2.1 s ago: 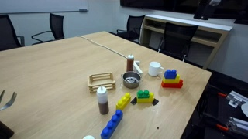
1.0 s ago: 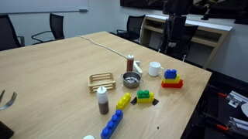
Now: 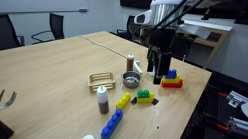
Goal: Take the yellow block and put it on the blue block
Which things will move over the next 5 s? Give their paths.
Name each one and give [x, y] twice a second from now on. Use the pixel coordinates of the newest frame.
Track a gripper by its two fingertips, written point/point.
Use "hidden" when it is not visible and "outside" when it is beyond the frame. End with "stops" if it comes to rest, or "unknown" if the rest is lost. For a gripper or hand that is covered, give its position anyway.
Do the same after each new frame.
gripper: [149, 71]/[156, 82] [141, 79]/[148, 93] [140, 79]/[147, 92] [125, 88]/[135, 102] [122, 88]/[131, 102] [124, 93]/[134, 106] [118, 92]/[129, 102] [114, 92]/[125, 102] [114, 95]/[126, 105] [117, 97]/[125, 104] [119, 98]/[123, 102]

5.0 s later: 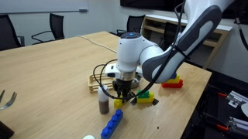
yellow toy block: [121, 100] [120, 102] [118, 97] [115, 98] [114, 104] [114, 111] [114, 114] [113, 115] [114, 117] stops
gripper: [119, 98]/[123, 102] [117, 99]/[121, 103] [115, 95]/[119, 99] [113, 92]/[117, 96] [111, 101]/[115, 106] [112, 108]/[118, 113] [111, 109]/[117, 114] [110, 112]/[116, 116] [112, 114]/[118, 118] stops

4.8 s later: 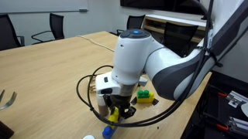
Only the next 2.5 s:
yellow toy block: [114, 118] [115, 118] [117, 118] [122, 120] stops
long blue toy block: [113, 125] [114, 125] [115, 125] [118, 126] stops
gripper: [112, 114]/[118, 118] [113, 114]/[119, 118] [113, 114]/[119, 119] [118, 117]/[131, 127] [116, 114]/[131, 126] [109, 100]/[122, 114]

